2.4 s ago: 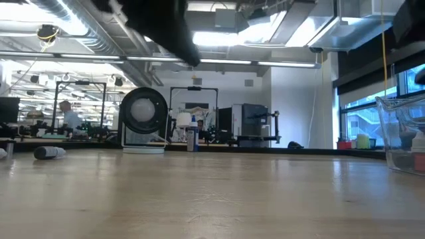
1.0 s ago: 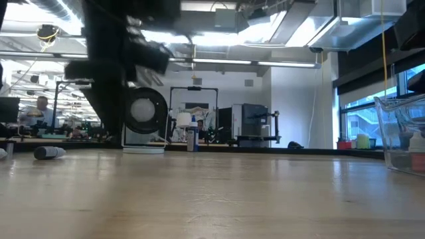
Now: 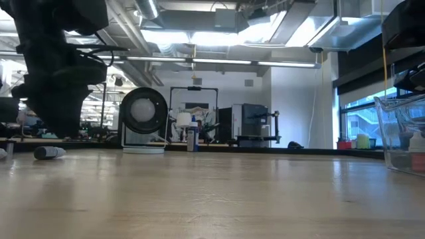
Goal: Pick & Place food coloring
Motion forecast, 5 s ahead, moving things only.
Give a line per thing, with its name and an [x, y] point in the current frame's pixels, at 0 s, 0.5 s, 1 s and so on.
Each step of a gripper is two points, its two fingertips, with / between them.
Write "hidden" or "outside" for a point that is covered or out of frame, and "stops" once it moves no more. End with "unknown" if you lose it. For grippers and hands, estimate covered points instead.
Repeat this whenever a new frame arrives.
small black food coloring bottle: [49, 153] [49, 153] [49, 153] [52, 153] [88, 140] [178, 58] hidden hidden [290, 13] stops
robot's left gripper: [64, 138]/[75, 138] [56, 148]/[66, 150] [45, 156]/[53, 159] [46, 157]/[52, 159] [79, 147]/[81, 147] [192, 63]/[193, 56] [252, 52]/[253, 41] [290, 21]/[290, 5] [289, 24]/[290, 8] stops
robot's right gripper: outside outside outside outside outside outside outside/[278, 6] outside/[274, 15] outside/[278, 17] [300, 4]/[288, 11] [299, 5]/[290, 10]

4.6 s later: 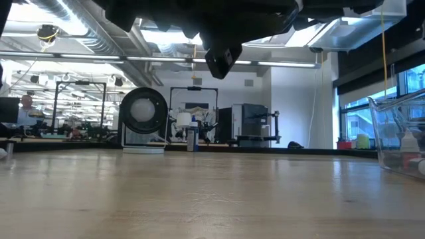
small black food coloring bottle: [291, 15] [290, 15] [297, 39] [347, 52] hidden hidden hidden hidden [422, 118] [419, 123] [416, 127]
robot's left gripper: [289, 25]/[290, 10] [289, 27]/[290, 8] [275, 71]/[279, 38] [250, 110]/[254, 89] [249, 112]/[253, 91] [249, 113]/[254, 93] [251, 112]/[256, 92] [201, 103]/[194, 52] [87, 136]/[73, 126] outside outside
robot's right gripper: [299, 5]/[290, 10] [299, 5]/[290, 10] [311, 32]/[302, 37] [356, 44]/[347, 49] outside outside outside outside outside/[411, 117] outside/[408, 116] outside/[406, 115]

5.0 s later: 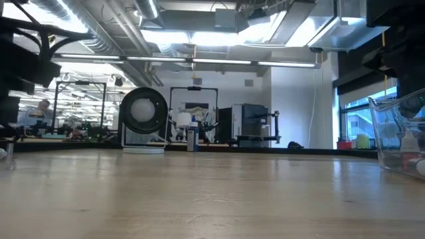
small black food coloring bottle: [416, 127] [414, 129] [414, 131] [414, 139] [414, 139] hidden hidden hidden hidden hidden hidden
robot's left gripper: outside outside outside outside outside [44, 124]/[35, 120] outside outside outside outside outside
robot's right gripper: outside/[406, 115] [424, 114]/[403, 115] [424, 114]/[403, 115] [424, 114]/[403, 115] [424, 114]/[403, 115] [411, 48]/[385, 59] outside outside outside outside outside

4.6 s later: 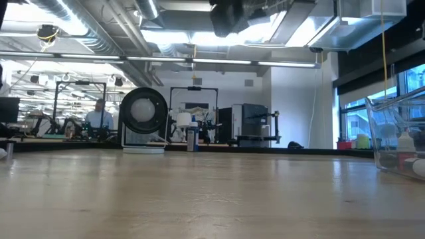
robot's left gripper: outside outside outside outside outside outside [219, 60]/[213, 42] [139, 92]/[133, 78] [68, 75]/[65, 60] [29, 70]/[28, 59] outside
robot's right gripper: outside outside outside outside outside [333, 6]/[325, 14] outside outside outside outside outside

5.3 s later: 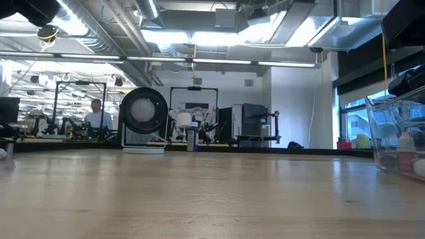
large red food coloring bottle: hidden hidden hidden hidden hidden hidden [2, 152] [57, 129] [130, 86] [189, 39] [225, 7]
robot's left gripper: outside outside outside outside outside outside outside [13, 167]/outside [223, 46]/[225, 21] [237, 36]/[237, 14] [246, 12]/outside

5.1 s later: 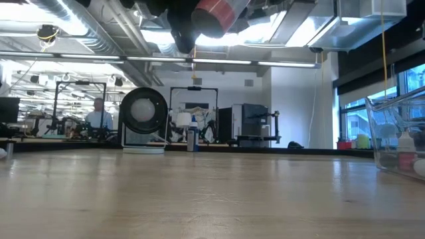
large red food coloring bottle: [226, 5] [226, 2] [227, 3] [239, 3] [303, 9] [388, 33] hidden hidden hidden hidden hidden
robot's left gripper: [246, 12]/outside [250, 2]/outside outside [251, 1]/outside [240, 28]/outside [239, 30]/outside stops
robot's right gripper: outside outside outside outside outside outside/[400, 17] outside outside outside outside outside

